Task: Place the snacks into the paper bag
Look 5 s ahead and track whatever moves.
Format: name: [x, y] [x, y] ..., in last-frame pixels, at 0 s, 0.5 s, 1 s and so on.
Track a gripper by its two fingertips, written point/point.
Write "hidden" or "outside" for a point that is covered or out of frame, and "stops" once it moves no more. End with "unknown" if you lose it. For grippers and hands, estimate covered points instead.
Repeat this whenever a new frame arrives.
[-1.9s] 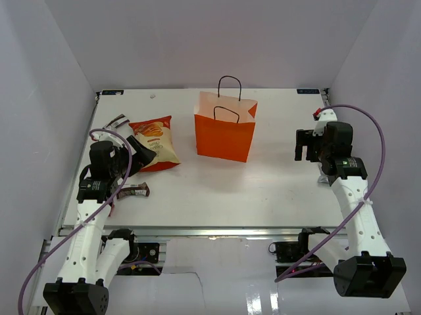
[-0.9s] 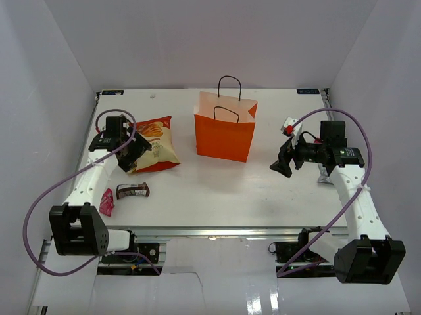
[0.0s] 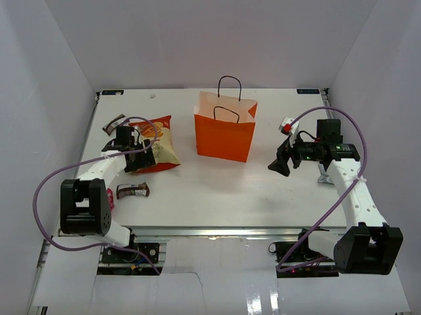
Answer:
red and cream chip bag: [154, 145] [156, 146] [169, 155] [176, 170] [175, 174] [177, 172] [166, 151] [176, 76] [213, 79] [236, 86] [230, 109]
robot's left gripper: [138, 168]/[154, 163] [149, 163]/[151, 162] [164, 168]/[164, 168] [168, 182]/[168, 182] [170, 186]/[170, 185] [161, 175]/[171, 167] [130, 143]/[146, 135] [118, 144]/[135, 136] [123, 151]/[141, 142] [126, 152]/[143, 143] [129, 152]/[145, 143]
robot's right gripper: [268, 166]/[277, 150] [267, 177]/[270, 155] [242, 196]/[234, 172] [199, 187]/[191, 167] [193, 182]/[184, 166] [191, 174]/[189, 171] [182, 142]/[182, 138] [206, 75]/[208, 71] [251, 74]/[253, 71] [260, 88]/[262, 85] [257, 100]/[264, 93]

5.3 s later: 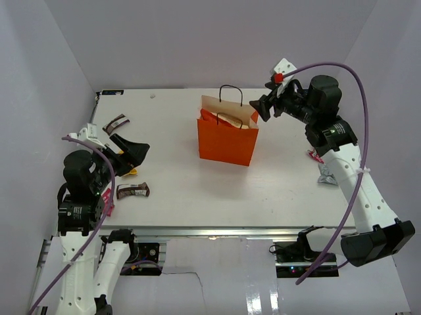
silver snack packet: [328, 175] [328, 175] [328, 175] [328, 175] [323, 172] [302, 145] [262, 95] [243, 109] [241, 119] stops
robot's left gripper: [131, 153]/[147, 144] [137, 162]/[152, 151] [141, 171]/[155, 158] [142, 173]/[156, 161] [142, 173]/[156, 161] [142, 174]/[156, 162] [143, 176]/[156, 164] [143, 178]/[156, 165] [135, 184]/[146, 167] [134, 197]/[141, 180] [134, 198]/[138, 186]
robot's right gripper: [251, 101]/[266, 84] [280, 102]/[302, 90] [311, 174]/[335, 170] [320, 176]/[341, 172] [324, 175]/[327, 175] [309, 145]/[312, 143] [254, 90]/[256, 87] [237, 108]/[243, 103] [262, 104]/[271, 97] [281, 149]/[292, 139] [282, 151]/[292, 141]

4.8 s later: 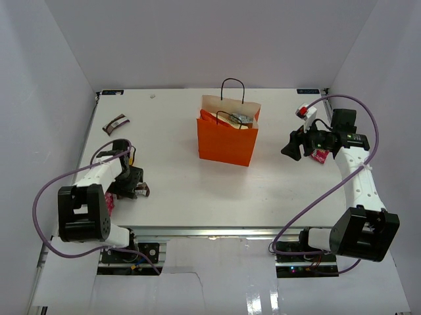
brown snack bar: [133, 190] [133, 191] [146, 150] [191, 100] [214, 99] [229, 116] hidden hidden hidden hidden hidden
pink candy packet: [320, 150] [320, 150] [320, 150] [320, 150] [320, 150] [320, 150] [320, 150] [319, 150] [317, 150] [315, 151] [292, 90]
robot's left gripper: [134, 198]/[140, 182] [137, 192]/[138, 190] [149, 158]/[150, 156] [201, 99]/[203, 98] [216, 98]/[218, 98] [220, 106]/[232, 103] [191, 96]/[212, 93] [151, 173]/[169, 165] [150, 190]/[165, 178] stops
robot's right gripper: [282, 151]/[292, 141] [281, 152]/[291, 143] [281, 151]/[290, 142] [281, 150]/[291, 140] [282, 150]/[292, 140] [282, 151]/[292, 141] [303, 141]/[325, 139] [315, 150]/[336, 154] [311, 149]/[324, 153] [314, 152]/[317, 153] [288, 91]/[291, 89]

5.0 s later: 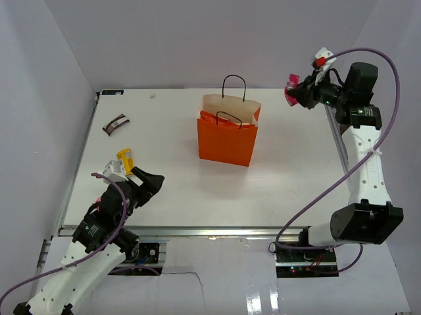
pink candy packet: [292, 90] [246, 100] [228, 118] [228, 119] [228, 119] [228, 119] [228, 119] [228, 119] [228, 119] hidden hidden
yellow candy packet: [127, 162] [127, 162] [127, 162] [127, 162] [127, 162] [128, 161] [151, 138] [181, 107] [218, 83] [232, 98] [236, 116]
robot's left gripper: [148, 188]/[163, 176] [149, 188]/[162, 176] [151, 184]/[164, 168] [126, 166]/[137, 147] [118, 164]/[133, 152] [123, 168]/[133, 161] [132, 160]/[135, 158] [174, 116]/[176, 115] [220, 90]/[222, 90] [230, 102]/[233, 103] [234, 97]/[243, 99]
robot's right gripper: [288, 91]/[290, 89] [243, 102]/[244, 99] [241, 108]/[251, 94] [280, 130]/[291, 120] [281, 139]/[292, 130] [282, 139]/[292, 130] [282, 139]/[292, 130] stops

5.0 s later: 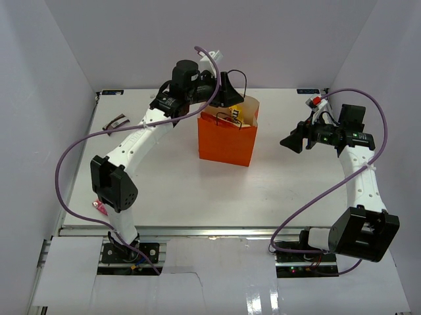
brown snack bar: [116, 124] [116, 124] [116, 124] [115, 123] [114, 122] [117, 122] [142, 114] [184, 102] [225, 106] [240, 118] [241, 119]
robot's left gripper: [234, 97]/[243, 99] [132, 114]/[148, 105] [124, 151]/[122, 133] [119, 129]/[113, 113] [116, 126]/[111, 114] [118, 125]/[117, 122] [138, 116]/[139, 114] [185, 102]/[187, 102] [226, 101]/[229, 101] [228, 91]/[238, 90] [148, 147]/[161, 132]
robot's right gripper: [281, 141]/[291, 133] [279, 146]/[289, 137] [279, 148]/[289, 140] [279, 149]/[289, 142] [282, 144]/[292, 137] [282, 141]/[293, 134] [283, 141]/[293, 133] [283, 141]/[293, 132] [282, 145]/[293, 135] [281, 145]/[291, 135] [249, 174]/[251, 158]

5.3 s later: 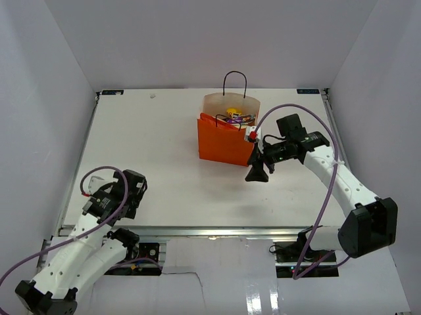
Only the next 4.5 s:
pink candy packet: hidden hidden [105, 202] [105, 202] [105, 200] [105, 199] [106, 197] [109, 194] [128, 177] [164, 167]
robot's left gripper: [134, 204]/[141, 181] [116, 197]/[126, 177] [111, 214]/[117, 194] [109, 217]/[115, 199] [113, 210]/[121, 191] [113, 206]/[122, 186] [106, 204]/[117, 187] [111, 198]/[116, 190] [128, 184]/[129, 182] [173, 169]/[174, 168]
robot's right gripper: [245, 179]/[247, 164] [247, 182]/[251, 168] [249, 182]/[253, 169] [250, 184]/[254, 171] [250, 184]/[254, 171] [250, 184]/[254, 171] [250, 183]/[254, 170] [250, 183]/[254, 170] [252, 185]/[253, 169] [241, 188]/[236, 169]

